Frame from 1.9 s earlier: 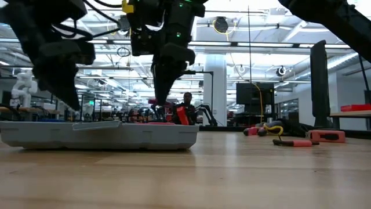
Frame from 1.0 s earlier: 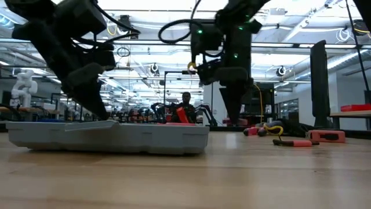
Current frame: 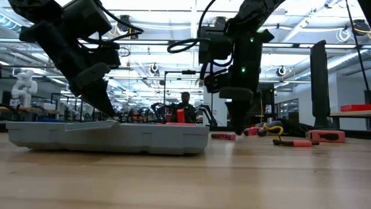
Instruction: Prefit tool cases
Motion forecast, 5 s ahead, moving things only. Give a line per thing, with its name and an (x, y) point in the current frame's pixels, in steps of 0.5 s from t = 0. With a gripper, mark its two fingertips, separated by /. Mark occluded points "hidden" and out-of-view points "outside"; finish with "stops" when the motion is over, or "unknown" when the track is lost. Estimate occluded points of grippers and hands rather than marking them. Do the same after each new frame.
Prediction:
red screwdriver bit holder: (223, 136) (221, 136) (221, 136) (224, 137) (230, 137) (234, 137) (234, 137) (234, 137) (232, 137) (229, 137) (227, 136)
robot's left gripper: (112, 116)/(112, 116) (111, 116)/(111, 116) (110, 117)/(110, 117) (109, 117)/(110, 117) (110, 117)/(110, 117) (109, 117)/(109, 117) (109, 117)/(109, 117) (109, 116)/(109, 116) (109, 116)/(109, 116) (141, 87)/(141, 87) (186, 82)/(186, 82)
robot's right gripper: (237, 134)/(238, 133) (234, 140)/(234, 140) (211, 120)/(211, 120) (205, 135)/(205, 135) (220, 138)/(220, 138) (244, 124)/(244, 124) (247, 142)/(247, 142) (240, 136)/(240, 136) (229, 142)/(229, 142) (235, 144)/(235, 144) (239, 121)/(239, 121)

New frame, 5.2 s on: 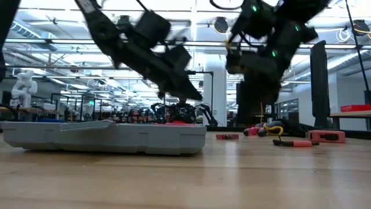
grey plastic tool case: (104, 138) (100, 138) (97, 139) (94, 139) (93, 139) (91, 139) (90, 139) stops
robot's left gripper: (201, 99)/(201, 99) (218, 134)/(218, 134) (219, 137)/(219, 137) (220, 136)/(220, 136) (220, 137)/(220, 137) (221, 137)/(221, 137) (221, 137)/(221, 137) (220, 138)/(220, 138) (220, 138)/(220, 138) (225, 117)/(225, 117) (207, 45)/(207, 45)
robot's right gripper: (237, 121)/(237, 121) (235, 142)/(235, 142) (229, 139)/(229, 139) (224, 135)/(224, 135) (230, 134)/(230, 134) (220, 144)/(220, 144) (220, 144)/(220, 144) (220, 139)/(220, 139) (216, 138)/(216, 138) (217, 110)/(217, 110) (231, 116)/(231, 116)

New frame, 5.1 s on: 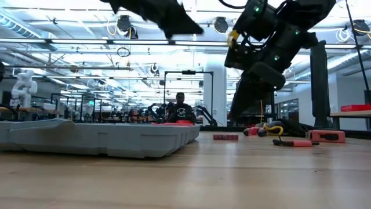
red screwdriver bit holder: (225, 137) (225, 137) (223, 136) (182, 118) (152, 114) (145, 121) (140, 115) (139, 122) (138, 125) stops
grey plastic tool case: (88, 139) (88, 139) (88, 139) (88, 139) (87, 139) (83, 141) (81, 142) (80, 142) (79, 141) stops
robot's left gripper: (201, 30)/(201, 29) (173, 16)/(173, 15) (167, 33)/(167, 32) (144, 58)/(145, 58) (116, 81)/(116, 81) (108, 89)/(108, 88) (110, 87)/(110, 86) (110, 86)/(110, 86) (110, 86)/(110, 85) (109, 86)/(109, 86) (95, 111)/(95, 110)
robot's right gripper: (230, 118)/(229, 117) (223, 143)/(222, 140) (223, 150)/(223, 150) (192, 102)/(194, 103) (141, 121)/(145, 121) (138, 124)/(142, 124) (133, 112)/(137, 113) (131, 126)/(136, 126) (123, 125)/(138, 126) (143, 107)/(148, 107) (153, 115)/(153, 115)

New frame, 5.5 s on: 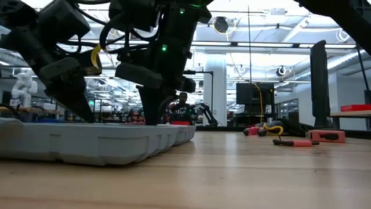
red screwdriver bit holder: (137, 124) (137, 124) (137, 123) (137, 123) (137, 123) (136, 123) (135, 125) (134, 125) (131, 125) (124, 125) (124, 125)
grey plastic tool case: (76, 142) (77, 142) (78, 142) (78, 142) (78, 142) (78, 142) (74, 142) (73, 142) (65, 142) (61, 138) (62, 138)
robot's left gripper: (91, 122)/(90, 122) (96, 118)/(96, 117) (101, 119)/(101, 118) (104, 131)/(104, 130) (102, 132)/(102, 132) (102, 133)/(102, 133) (101, 133)/(101, 133) (101, 133)/(101, 133) (103, 133)/(103, 132) (114, 111)/(114, 111) (58, 123)/(58, 122)
robot's right gripper: (149, 128)/(149, 128) (154, 123)/(154, 123) (142, 114)/(142, 114) (134, 112)/(134, 112) (137, 125)/(137, 125) (139, 112)/(139, 112) (135, 126)/(135, 126) (149, 116)/(149, 116) (135, 124)/(135, 124) (133, 108)/(133, 108) (138, 118)/(138, 118)

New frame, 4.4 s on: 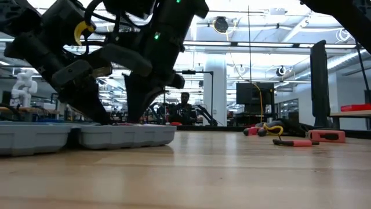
red screwdriver bit holder: (124, 125) (124, 125) (124, 125) (123, 125) (129, 125) (134, 125) stops
grey plastic tool case: (61, 138) (61, 138) (64, 139) (66, 139) (72, 139) (78, 139) (80, 139) stops
robot's left gripper: (109, 124)/(109, 124) (66, 121)/(66, 121) (47, 107)/(47, 107) (36, 120)/(36, 120) (50, 136)/(50, 136) (59, 135)/(59, 135) stops
robot's right gripper: (131, 118)/(131, 118) (140, 112)/(140, 112) (138, 123)/(138, 123) (139, 122)/(139, 122) (134, 121)/(134, 121) (123, 118)/(123, 118) (123, 108)/(123, 108) (132, 126)/(132, 126) (114, 112)/(114, 112) (118, 120)/(118, 120) (130, 117)/(130, 117)

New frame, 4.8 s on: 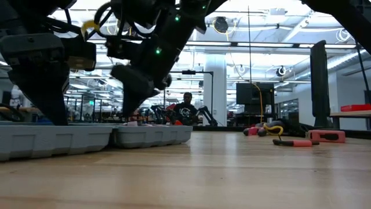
grey plastic tool case: (81, 139) (81, 139) (81, 139) (81, 139) (81, 139) (85, 139) (88, 139) stops
robot's right gripper: (124, 115)/(124, 115) (123, 118)/(123, 118) (120, 117)/(120, 117) (124, 123)/(124, 123) (119, 122)/(119, 122) (129, 129)/(129, 129) (126, 124)/(126, 124) (127, 122)/(127, 122) (130, 115)/(130, 115) (130, 134)/(130, 134) (134, 150)/(134, 150)

